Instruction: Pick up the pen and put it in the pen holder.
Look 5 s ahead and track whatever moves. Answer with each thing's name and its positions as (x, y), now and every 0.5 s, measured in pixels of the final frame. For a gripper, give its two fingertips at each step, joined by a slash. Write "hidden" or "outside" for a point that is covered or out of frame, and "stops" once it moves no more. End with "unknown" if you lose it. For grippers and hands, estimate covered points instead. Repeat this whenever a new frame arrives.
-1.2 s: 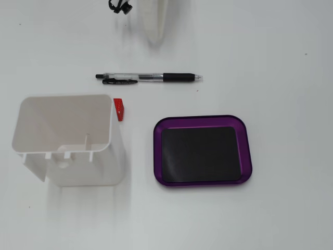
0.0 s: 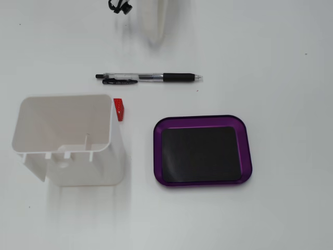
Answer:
black and clear pen: (149, 78) (149, 78) (149, 78) (149, 78) (149, 78) (149, 78) (149, 75) (126, 43) (86, 37) (45, 59) (16, 82)
white robot gripper: (154, 44)/(159, 41) outside outside (160, 88)/(159, 58) (154, 96)/(154, 66) (148, 94)/(149, 68) (146, 85)/(146, 69) (124, 50)/(125, 41) (84, 44)/(87, 35) (43, 65)/(46, 56) (10, 82)/(14, 73)

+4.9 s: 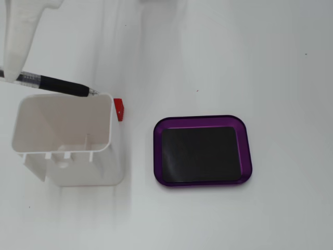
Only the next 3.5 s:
black and clear pen: (12, 77) (30, 102) (48, 128) (62, 149) stops
white robot gripper: (10, 82)/(14, 73) outside outside outside outside (147, 14)/(151, 10) (148, 29)/(152, 26) (149, 41)/(153, 39)

